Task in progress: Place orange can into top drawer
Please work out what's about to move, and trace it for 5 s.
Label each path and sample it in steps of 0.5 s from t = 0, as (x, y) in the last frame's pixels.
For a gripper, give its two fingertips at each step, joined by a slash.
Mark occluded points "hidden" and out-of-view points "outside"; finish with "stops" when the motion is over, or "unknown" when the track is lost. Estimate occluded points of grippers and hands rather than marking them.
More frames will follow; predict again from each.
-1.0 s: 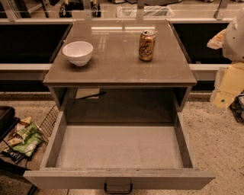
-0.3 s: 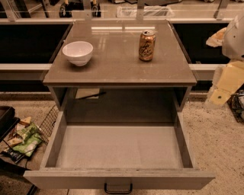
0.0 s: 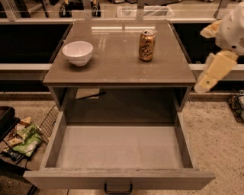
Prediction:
orange can: (147, 46) (147, 46) (147, 46) (147, 46) (147, 46) (147, 46) (146, 46) (152, 39) (153, 37) (137, 58) (129, 72)
yellow-fingered gripper: (198, 90)/(202, 34) (179, 66)/(189, 22) (162, 57)/(176, 23) (150, 53)/(165, 27) (144, 50)/(157, 30) (139, 47)/(150, 32) (138, 43)/(143, 34) (144, 36)/(150, 26) (143, 34)/(150, 22) (126, 55)/(134, 43) (118, 69)/(126, 57)

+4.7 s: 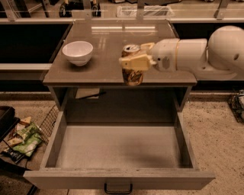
orange can: (132, 65) (127, 75) (123, 85) (120, 97) (122, 113) (122, 123) (121, 126) (120, 125) (120, 125) (122, 126) (122, 126)
yellow-fingered gripper: (121, 62)/(129, 50) (116, 73)/(124, 61) (111, 83)/(120, 71) (110, 96)/(117, 84) (113, 115)/(120, 100) (114, 126)/(119, 110) (113, 129)/(119, 113) (112, 129)/(119, 112) (112, 128)/(118, 111) (114, 143)/(127, 100) (116, 140)/(128, 97)

